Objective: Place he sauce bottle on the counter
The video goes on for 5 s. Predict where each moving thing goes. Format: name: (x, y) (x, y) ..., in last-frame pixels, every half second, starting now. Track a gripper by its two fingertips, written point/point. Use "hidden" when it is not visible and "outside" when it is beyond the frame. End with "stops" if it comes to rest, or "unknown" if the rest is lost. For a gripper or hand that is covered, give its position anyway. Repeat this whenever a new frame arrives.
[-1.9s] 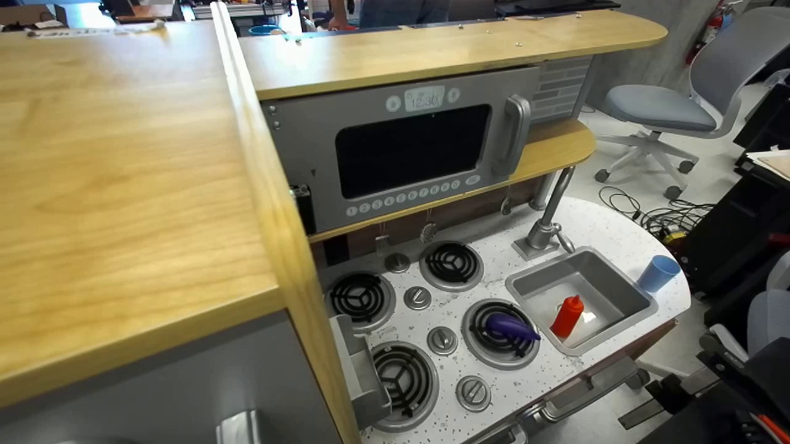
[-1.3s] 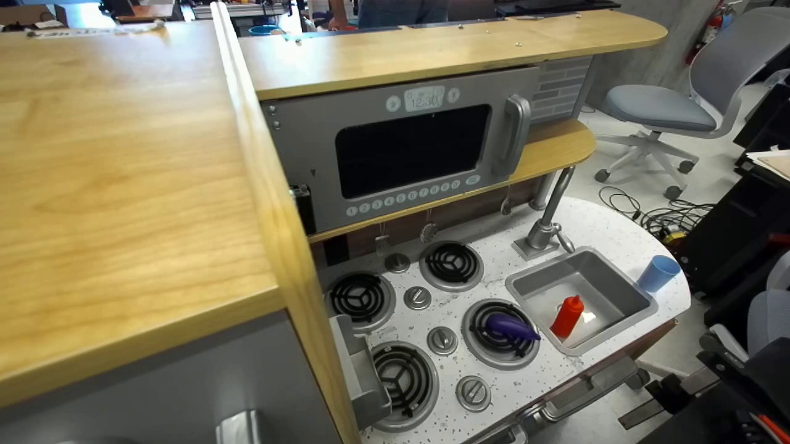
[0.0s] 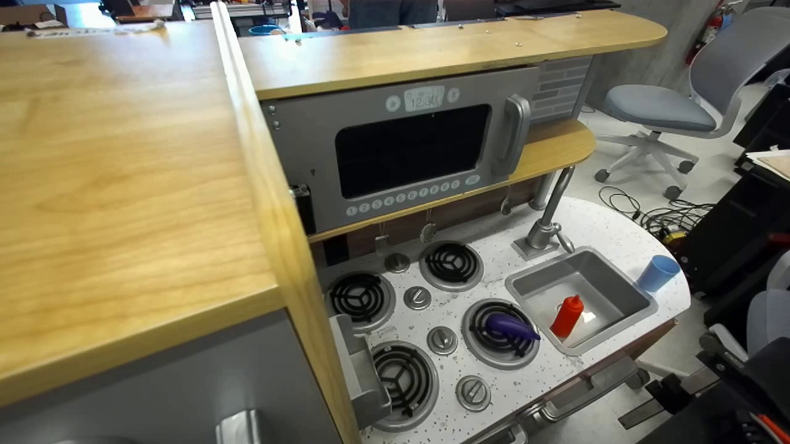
gripper: outside outside (722, 150)/(665, 176) (701, 200)/(646, 225) (664, 235)/(613, 257) (653, 259)/(606, 280) (640, 285)/(598, 307) (626, 294)/(588, 317) (607, 302)/(574, 327) (594, 298)/(564, 324) (579, 303)/(561, 319)

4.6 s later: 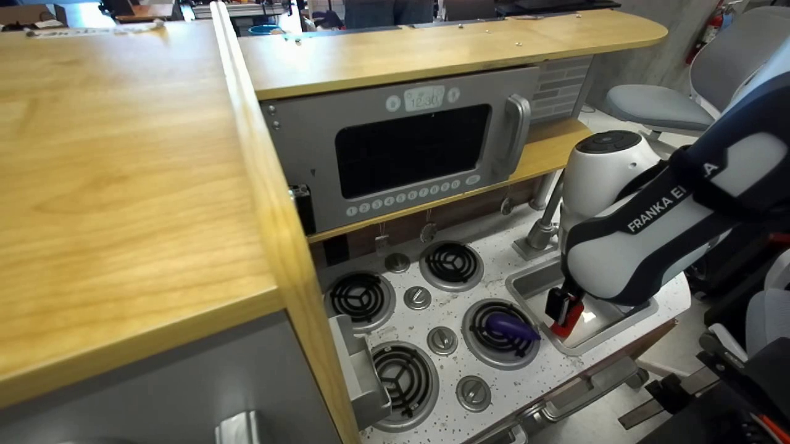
red sauce bottle: (568, 317) (568, 316) (574, 306) (593, 261) (613, 241) (635, 232) (634, 241) (630, 248) stops
gripper: (592, 296)/(563, 322) (577, 305)/(562, 319) (580, 299)/(567, 308) (599, 256)/(584, 262) (624, 225)/(606, 228) (649, 227)/(629, 225) (645, 248)/(625, 243) (642, 252)/(622, 246) (640, 250)/(620, 243) (649, 251)/(606, 235) (657, 228)/(608, 212)

